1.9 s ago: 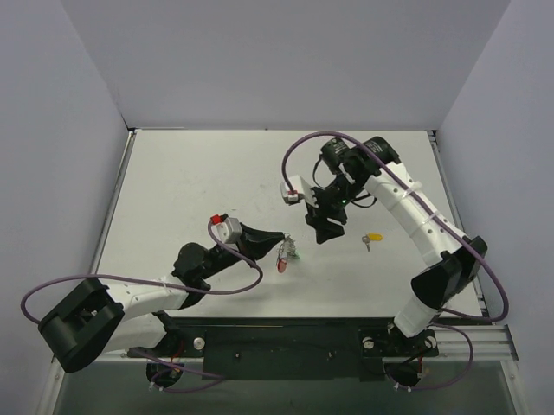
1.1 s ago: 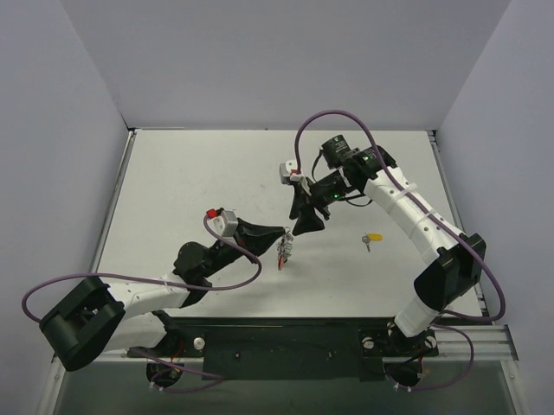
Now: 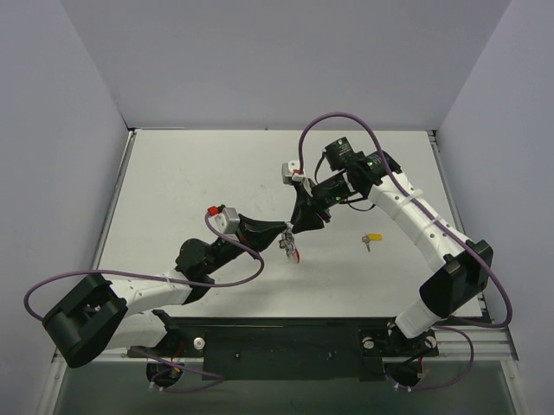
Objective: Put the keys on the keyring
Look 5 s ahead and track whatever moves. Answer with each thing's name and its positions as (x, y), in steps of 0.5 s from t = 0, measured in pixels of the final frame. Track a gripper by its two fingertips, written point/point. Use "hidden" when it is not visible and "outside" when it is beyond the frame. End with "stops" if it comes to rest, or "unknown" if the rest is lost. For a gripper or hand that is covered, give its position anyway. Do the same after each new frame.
metal keyring with red grip and attached keys: (290, 245) (286, 247) (287, 246) (289, 245) (296, 244) (304, 243) (306, 246) stops
robot's left gripper: (285, 224)/(285, 224) (285, 223)/(285, 223) (285, 223)/(285, 223) (286, 223)/(286, 223) (273, 223)/(282, 236) (286, 232)/(291, 239) (283, 224)/(292, 236) (295, 233)/(304, 245) (304, 235)/(304, 235) (304, 235)/(304, 235) (300, 235)/(300, 235)
robot's right gripper: (292, 231)/(291, 223) (292, 229)/(291, 226) (291, 230)/(290, 227) (290, 229)/(290, 227) (308, 231)/(308, 229) (310, 227)/(310, 224) (311, 227)/(311, 224) (311, 228)/(311, 225) (312, 228)/(312, 225) (314, 229)/(314, 226) (316, 235)/(317, 233)

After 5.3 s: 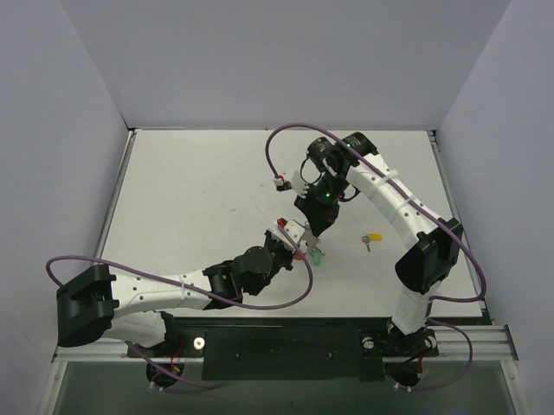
metal keyring with red grip and attached keys: (306, 245) (305, 245) (292, 246) (284, 248) (284, 245) (285, 244) (282, 249) (275, 256) (273, 257) (277, 261) (280, 262)
robot's left gripper: (300, 233)/(300, 233) (299, 237)/(299, 237) (289, 239)/(289, 239) (275, 237)/(275, 237) (269, 231)/(269, 231) (268, 229)/(268, 229) (269, 237)/(269, 237) (264, 242)/(264, 242) (268, 246)/(268, 246) (274, 249)/(274, 249) (275, 253)/(275, 253)
robot's right gripper: (315, 236)/(316, 234) (316, 233)/(317, 231) (321, 237)/(321, 228) (322, 252)/(312, 236) (295, 240)/(291, 226) (287, 234)/(286, 219) (298, 236)/(296, 221) (325, 269)/(316, 252) (313, 261)/(305, 244) (297, 261)/(290, 245) (290, 257)/(284, 240)

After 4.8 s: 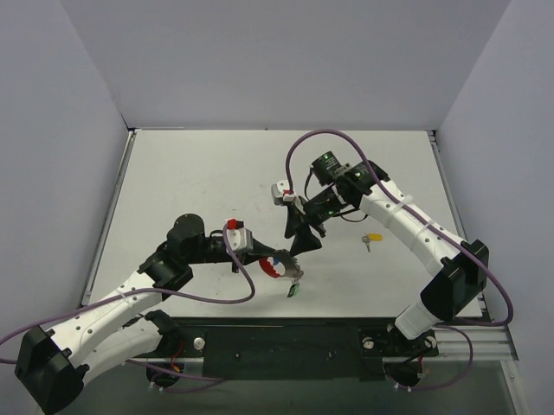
robot's left gripper: (275, 252)/(275, 252) (271, 246)/(271, 246) (266, 245)/(266, 245) (266, 242)/(266, 242) (263, 240)/(263, 240) stops
robot's right gripper: (290, 254)/(285, 238) (300, 256)/(294, 238) (304, 263)/(299, 250) (299, 259)/(295, 247) (301, 261)/(297, 252) (300, 257)/(299, 255) (301, 256)/(300, 254) (301, 256)/(300, 254) (298, 256)/(297, 252) (298, 256)/(297, 250) (300, 250)/(299, 246)

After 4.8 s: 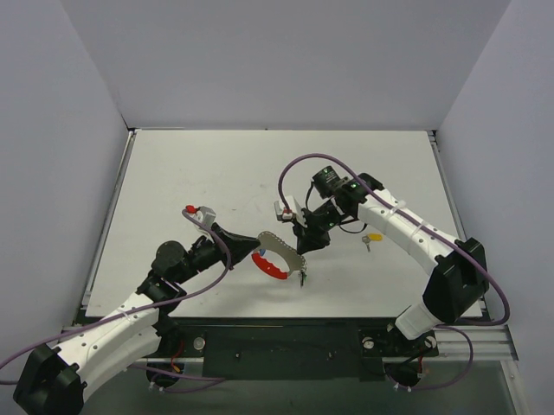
robot's right gripper: (299, 252)/(298, 249) (301, 250)/(300, 248) (303, 262)/(299, 246) (295, 260)/(293, 249) (297, 258)/(296, 253) (299, 255)/(298, 252) (301, 264)/(297, 254) (296, 261)/(295, 257) (300, 258)/(300, 256) (297, 265)/(295, 258) (296, 260)/(295, 258)

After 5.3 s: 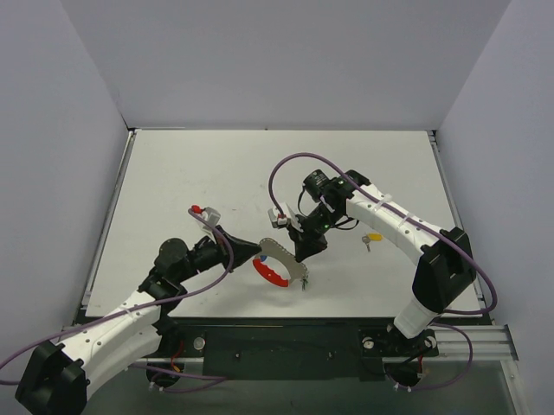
metal keyring with red grip and attached keys: (280, 263) (280, 265) (287, 266) (306, 270) (304, 274) (304, 273) (304, 272) (303, 273) (303, 273) (301, 272) (297, 270)
robot's left gripper: (260, 246)/(260, 246) (262, 248)/(262, 248) (259, 251)/(259, 251) (253, 246)/(260, 254) (282, 261)/(287, 270) (294, 261)/(297, 267) (298, 262)/(301, 268) (300, 262)/(303, 267) (301, 259)/(302, 261) (300, 257)/(300, 257) (296, 260)/(296, 260)
robot's right gripper: (298, 260)/(297, 258) (299, 263)/(298, 261) (299, 262)/(298, 260) (303, 260)/(302, 258) (302, 260)/(302, 258) (301, 260)/(301, 258) (301, 259)/(301, 257) (301, 260)/(300, 258) (301, 260)/(300, 258) (304, 261)/(301, 250) (315, 264)/(308, 250)

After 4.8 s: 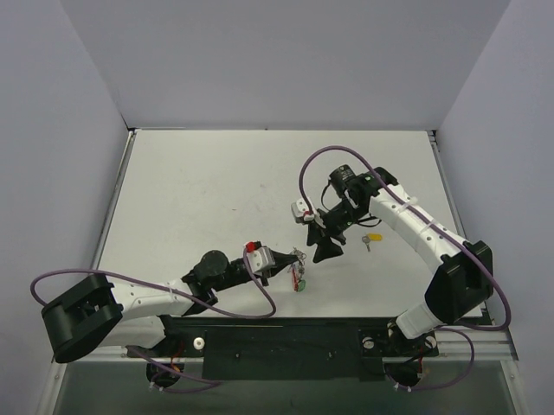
metal keyring with red grip and attached keys: (298, 270) (296, 270) (296, 271) (294, 272) (290, 274) (288, 274) (286, 275) (285, 275) (284, 276) (295, 272) (296, 272)
robot's left gripper: (297, 257)/(297, 257) (295, 261)/(295, 261) (296, 261)/(296, 261) (293, 263)/(293, 263) (289, 263)/(289, 263) (287, 264)/(287, 264) (287, 263)/(287, 263) (286, 262)/(286, 262) (280, 264)/(281, 267) (270, 248)/(278, 262) (283, 253)/(287, 260)
robot's right gripper: (314, 261)/(308, 246) (310, 261)/(305, 252) (303, 263)/(299, 257) (303, 263)/(299, 257) (302, 266)/(297, 258) (300, 265)/(295, 257) (295, 266)/(291, 258) (293, 264)/(291, 262) (293, 264)/(292, 262) (297, 264)/(296, 262) (298, 265)/(297, 263)

